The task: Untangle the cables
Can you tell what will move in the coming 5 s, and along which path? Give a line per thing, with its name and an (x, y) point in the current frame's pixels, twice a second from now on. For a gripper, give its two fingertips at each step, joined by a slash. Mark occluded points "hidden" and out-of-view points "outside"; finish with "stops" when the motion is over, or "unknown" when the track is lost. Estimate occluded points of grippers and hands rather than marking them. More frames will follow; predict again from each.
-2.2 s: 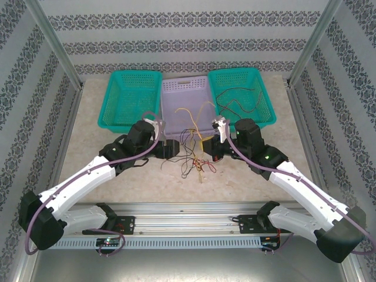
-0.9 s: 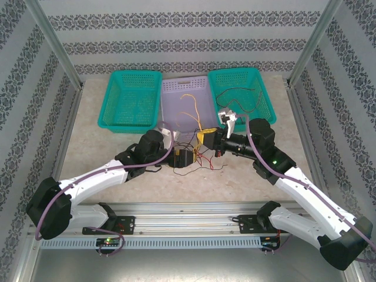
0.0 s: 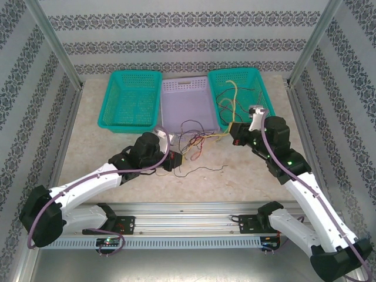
purple plastic basket: (189, 107) (189, 109) (189, 115) (189, 120) (190, 116) (190, 106) (189, 101) stops
yellow cable: (225, 115) (240, 113) (248, 112) (255, 112) (247, 110) (234, 102) (231, 93) (230, 96) (231, 105) (229, 109) (227, 112)
yellow cable: (200, 142) (217, 135) (218, 138) (219, 141) (218, 138) (214, 128) (212, 121) (210, 124) (210, 131) stops
yellow cable: (177, 158) (186, 147) (185, 149) (185, 151) (185, 149) (182, 144) (180, 140) (179, 148) (178, 154) (179, 154) (185, 160)
red cable: (197, 145) (214, 136) (216, 142) (217, 149) (216, 144) (213, 135) (210, 132) (209, 133) (209, 134) (211, 135) (212, 133)
black cable: (193, 159) (196, 156) (198, 158) (199, 159) (200, 156) (200, 152) stops
black cable: (191, 135) (204, 133) (205, 139) (206, 144) (209, 139) (208, 128) (206, 124) (206, 124) (208, 125) stops
robot's left gripper: (184, 158)/(184, 158) (170, 158)/(170, 158) (159, 156)/(159, 156) (160, 157)/(160, 157) (174, 151)/(174, 151) (175, 146)/(175, 146) (177, 135)/(177, 135) (169, 135)/(182, 134) (185, 125)/(201, 124) (197, 138)/(211, 140) (202, 134)/(206, 134)
robot's right gripper: (230, 124)/(230, 124) (245, 124)/(245, 124) (255, 123)/(255, 123) (264, 119)/(264, 119) (245, 123)/(245, 123) (236, 116)/(236, 116) (227, 103)/(227, 103) (228, 102)/(228, 102) (229, 118)/(229, 118) (227, 124)/(227, 124) (225, 128)/(225, 128)

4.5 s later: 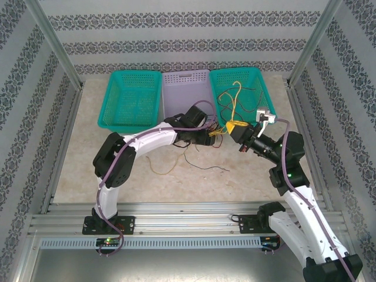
yellow cable: (229, 109) (227, 112) (226, 114) (227, 116) (239, 118) (233, 132) (221, 149) (217, 153) (214, 153) (212, 153) (210, 153)
yellow cable: (212, 133) (212, 133) (211, 130) (209, 123) (203, 124) (191, 127) (190, 133) (192, 136) (194, 138) stops
yellow cable: (179, 154) (185, 160) (185, 159) (183, 149) (172, 151) (153, 157) (155, 159) (158, 160) (160, 161) stops
red cable: (211, 135) (212, 133) (210, 127) (206, 116) (198, 118) (179, 122) (184, 129) (188, 133) stops
black cable: (200, 151) (200, 151) (200, 150) (197, 139) (190, 136) (166, 141) (169, 149) (171, 151) stops
black cable: (209, 127) (208, 126) (207, 122) (204, 109) (192, 110) (172, 108) (180, 113) (185, 117) (187, 120) stops
robot's left gripper: (197, 138)/(211, 140) (202, 134)/(206, 134) (202, 131)/(202, 131) (199, 110)/(199, 110) (185, 121)/(185, 121) (160, 119)/(160, 119) (171, 124)/(171, 124) (178, 128)/(178, 128) (178, 130)/(178, 130) (173, 126)/(173, 126) (169, 125)/(170, 125)
robot's right gripper: (227, 124)/(227, 124) (225, 128)/(225, 128) (226, 130)/(226, 130) (226, 131)/(226, 131) (240, 127)/(240, 127) (243, 141)/(243, 141) (228, 150)/(232, 150) (212, 148)/(220, 146) (203, 139)/(214, 135) (215, 132)/(230, 127) (224, 127)/(241, 123)

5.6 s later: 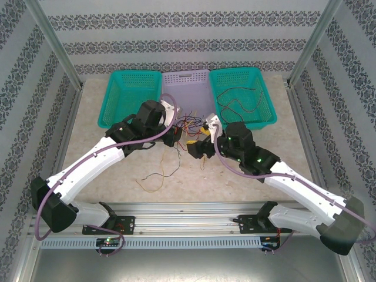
yellow cable: (208, 153) (207, 152) (207, 152) (212, 153) (213, 164) (245, 166) (253, 166) (261, 165) (266, 165) stops
yellow cable: (196, 138) (196, 138) (196, 137) (199, 133) (203, 127) (211, 122) (194, 119) (177, 117) (164, 114) (165, 116) (199, 140)
yellow cable: (162, 161) (162, 161) (162, 161) (159, 159) (156, 160) (153, 157) (143, 148) (132, 139) (125, 134) (126, 135) (144, 141)
red cable: (189, 134) (189, 134) (189, 134) (211, 129) (249, 121) (271, 120) (269, 120) (266, 121) (262, 119) (253, 109) (246, 86)
black cable: (170, 155) (170, 155) (170, 155) (171, 153) (169, 151) (166, 149) (152, 144) (139, 138) (132, 134) (136, 134) (145, 135)
black cable: (189, 124) (189, 124) (189, 124) (189, 120) (186, 120) (183, 118) (161, 110) (139, 103) (125, 98) (129, 100) (154, 108)
robot's left gripper: (181, 131)/(181, 131) (182, 132)/(182, 132) (181, 132)/(182, 132) (179, 129)/(179, 129) (175, 131)/(175, 131) (173, 129)/(173, 129) (162, 126)/(162, 126) (142, 120)/(142, 120) (128, 115)/(128, 115) (131, 115)/(131, 115) (148, 120)/(149, 120)
robot's right gripper: (187, 142)/(201, 130) (186, 137)/(194, 131) (193, 134)/(193, 134) (228, 124)/(228, 124) (269, 121)/(269, 121) (288, 120)/(288, 120) (273, 125)/(273, 125) (272, 128)/(272, 128) (274, 125)/(274, 125) (279, 99)/(279, 99) (268, 66)/(268, 66)

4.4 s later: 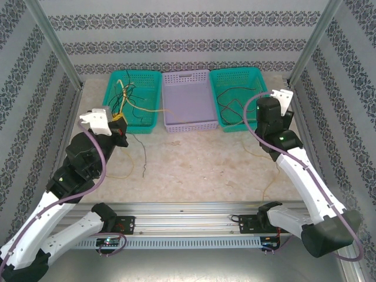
yellow cable: (159, 112) (192, 135) (212, 150) stops
yellow cable: (123, 134) (140, 140) (151, 144) stops
red cable: (255, 114) (247, 90) (242, 87) (239, 108) stops
black cable: (134, 134) (143, 135) (150, 136) (153, 137) stops
black cable: (125, 98) (149, 106) (165, 111) (169, 111) stops
robot's left gripper: (122, 114)/(123, 114) (145, 119)/(145, 119) (155, 122)/(155, 122) (158, 122)/(158, 122) stops
robot's right gripper: (281, 108)/(281, 108) (271, 73)/(271, 73) (250, 80)/(250, 80) (243, 94)/(252, 95) (224, 112)/(238, 112) (233, 137)/(246, 139) (234, 139)/(244, 140) (234, 136)/(244, 138) (232, 139)/(242, 140) (234, 141)/(244, 141) (238, 140)/(246, 139)

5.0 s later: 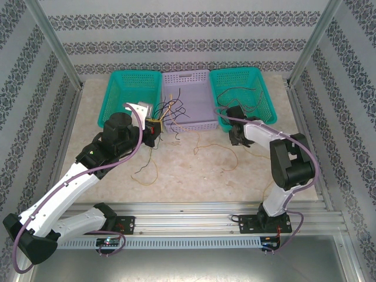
yellow cable: (266, 165) (266, 165) (266, 165) (262, 163) (237, 116) (219, 107) (201, 98) (198, 101) (198, 106) (198, 111) (196, 130)
robot's right gripper: (238, 140)/(246, 139) (241, 140)/(244, 139) (243, 139)/(243, 139) (238, 129)/(238, 129) (221, 89)/(221, 89) (197, 49)/(197, 49) (187, 72)/(187, 72) (185, 88)/(185, 88) (182, 88)/(191, 88) (197, 108)/(208, 107) (195, 134)/(205, 132)

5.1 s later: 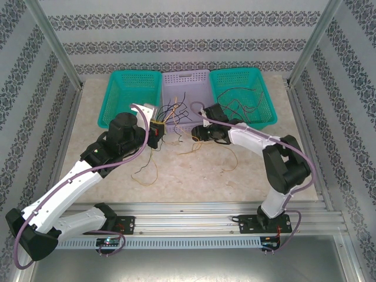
yellow cable: (196, 135) (194, 139) (195, 140) (195, 140) (195, 133) (191, 109) (188, 90) (184, 92) (180, 94) stops
yellow cable: (214, 152) (214, 152) (214, 152) (214, 152) (214, 151) (212, 148) (210, 145) (210, 145) (211, 146) (212, 149) (212, 149)
yellow cable: (154, 146) (154, 146) (154, 146) (154, 146) (154, 146) (154, 146) (156, 146) (157, 147) (162, 155) (167, 168) (167, 170)
black cable: (156, 139) (156, 139) (156, 139) (156, 139) (156, 139) (156, 139) (158, 140) (160, 141) (164, 144) (170, 150) (173, 152)
black cable: (175, 114) (175, 114) (175, 114) (175, 114) (175, 114) (174, 113) (175, 114) (177, 116) (182, 119) (188, 130) (188, 131)
robot's left gripper: (164, 124)/(164, 124) (164, 125)/(164, 125) (164, 125)/(164, 125) (164, 124)/(164, 124) (164, 124)/(164, 124) (164, 125)/(164, 125) (166, 126)/(166, 126) (164, 125)/(165, 125) (170, 130)/(170, 130) (179, 146)/(179, 146) (173, 142)/(173, 142)
robot's right gripper: (195, 135)/(204, 133) (194, 137)/(203, 135) (197, 136)/(206, 134) (200, 139)/(209, 137) (202, 131)/(202, 131) (199, 103)/(199, 103) (188, 90)/(192, 90) (197, 97)/(207, 96) (192, 137)/(201, 132) (190, 142)/(200, 136) (193, 141)/(203, 137)

